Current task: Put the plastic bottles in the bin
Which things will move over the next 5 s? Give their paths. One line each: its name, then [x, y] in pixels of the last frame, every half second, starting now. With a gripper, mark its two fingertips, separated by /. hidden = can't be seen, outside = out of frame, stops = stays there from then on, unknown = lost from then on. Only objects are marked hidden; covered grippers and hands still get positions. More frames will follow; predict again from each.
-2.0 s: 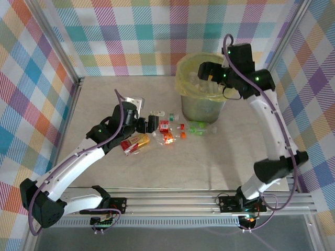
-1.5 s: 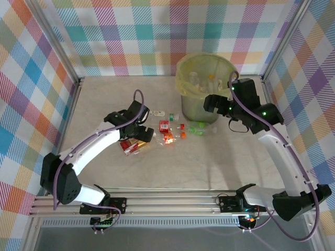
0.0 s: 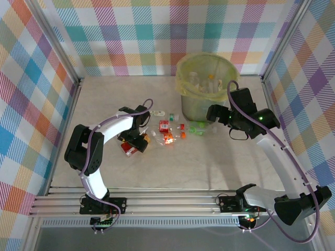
amber tea bottle with red and gold label: [136, 143] [135, 139] [133, 130] [137, 107] [152, 71] [174, 66] [178, 71] [186, 64] [193, 58] [201, 55] [203, 66]
robot's left gripper: [126, 142]/[139, 150] [126, 145]/[137, 151] [124, 134]/[135, 140] [124, 116]/[136, 120] [143, 79]/[156, 83] [167, 74]/[178, 79] [173, 76]/[183, 82] [175, 78]/[184, 84] [168, 78]/[184, 87] [148, 84]/[167, 92] [140, 91]/[160, 97]
robot's right gripper: [212, 114]/[232, 119] [212, 114]/[232, 119] [211, 113]/[232, 119] [211, 113]/[231, 119] [211, 114]/[231, 120] [200, 86]/[217, 90] [185, 56]/[199, 56] [180, 48]/[188, 48] [187, 46]/[191, 46] [210, 29]/[214, 30] [209, 42]/[214, 45]

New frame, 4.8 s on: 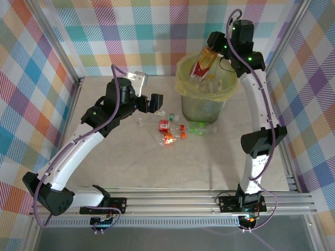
amber tea bottle with red and gold label: [204, 62] [202, 74] [204, 78] [206, 82] stops
clear bottle with orange label and cap: [170, 138] [170, 138] [170, 138] [170, 138] [170, 138] [170, 138] [170, 138] [170, 138] [169, 139] [167, 142] [166, 145]
robot's left gripper: [140, 89]/[160, 96] [139, 92]/[160, 97] [139, 92]/[160, 97] [138, 95]/[159, 99] [124, 105]/[144, 103] [110, 123]/[126, 113] [106, 124]/[121, 113] [103, 126]/[118, 113] [104, 126]/[118, 114] [103, 127]/[118, 114] [99, 126]/[114, 113]
robot's right gripper: [211, 38]/[216, 40] [207, 53]/[211, 56] [209, 59]/[220, 65] [210, 61]/[228, 68] [189, 89]/[209, 87] [170, 135]/[186, 122] [169, 148]/[179, 133] [166, 147]/[174, 131] [164, 148]/[171, 133] [163, 153]/[169, 139] [164, 155]/[170, 144]

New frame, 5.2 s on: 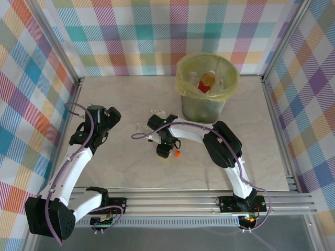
clear bottle with orange label and cap: [165, 146] [165, 146] [171, 118] [197, 70] [204, 69] [204, 74] [204, 74] [201, 74] [196, 75] stops
robot's left gripper: [99, 126]/[113, 113] [97, 127]/[112, 114] [98, 127]/[112, 114] [101, 127]/[115, 114] [103, 128]/[117, 115] [104, 127]/[118, 114] [105, 127]/[119, 115] [107, 127]/[121, 114] [111, 126]/[124, 114] [123, 132]/[135, 119] [139, 137]/[150, 124]
robot's right gripper: [164, 155]/[169, 145] [164, 154]/[168, 146] [164, 120]/[172, 112] [194, 65]/[206, 62] [200, 67]/[211, 66] [201, 73]/[212, 73] [198, 74]/[216, 72] [200, 65]/[221, 63] [200, 82]/[220, 83] [209, 105]/[229, 106] [208, 114]/[228, 116]

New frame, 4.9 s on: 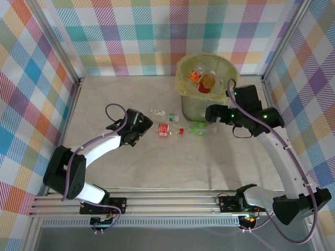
clear cola bottle with red label and cap: [160, 129] [160, 129] [160, 130] [157, 135] [154, 136] [156, 132] [158, 130] [159, 130] [174, 108] [203, 76] [211, 70]
robot's left gripper: [137, 137]/[148, 124] [143, 135]/[154, 121] [144, 137]/[154, 124] [145, 136]/[152, 127] [145, 134]/[150, 128] [146, 126]/[151, 120] [150, 124]/[155, 119] [148, 125]/[158, 115] [122, 111]/[135, 99] [116, 114]/[131, 102] [117, 115]/[133, 103]
robot's right gripper: [209, 113]/[228, 116] [208, 114]/[227, 116] [207, 113]/[227, 115] [207, 114]/[226, 116] [191, 123]/[209, 122] [162, 136]/[179, 132] [153, 135]/[168, 130] [156, 134]/[164, 132] [169, 114]/[179, 112] [203, 76]/[214, 78] [207, 67]/[217, 69]

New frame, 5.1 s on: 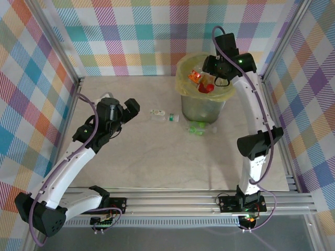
clear bottle with orange label and cap: [196, 75] [194, 75] [193, 75] [193, 75] [193, 76] [193, 76] [192, 77] hidden hidden [189, 76] [189, 76]
robot's left gripper: [118, 115]/[133, 104] [120, 116]/[136, 105] [120, 116]/[136, 105] [120, 117]/[136, 106] [121, 117]/[137, 107] [121, 118]/[137, 107] [121, 118]/[137, 107] [121, 118]/[137, 107] [120, 119]/[135, 107] [114, 127]/[127, 114] [110, 129]/[123, 115]
robot's right gripper: [209, 67]/[219, 70] [205, 73]/[220, 79] [200, 74]/[215, 79] [203, 68]/[219, 73] [208, 63]/[224, 66] [208, 67]/[217, 67] [202, 68]/[214, 68] [199, 69]/[217, 69] [179, 98]/[200, 88] [163, 121]/[179, 108] [154, 123]/[165, 108]

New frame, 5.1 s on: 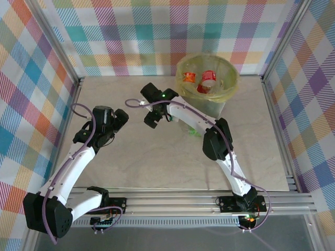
clear bottle with green band and white cap: [164, 116] [163, 117] [163, 118] [162, 119] [161, 110] [186, 75] [219, 65] [220, 69] [220, 72] stops
robot's right gripper: [152, 122]/[163, 107] [155, 121]/[164, 106] [155, 123]/[164, 109] [155, 122]/[161, 115] [147, 110]/[154, 103] [187, 64]/[199, 61] [216, 56]/[228, 56] [214, 65]/[228, 65] [209, 66]/[223, 66] [208, 66]/[222, 67] [199, 82]/[219, 77]

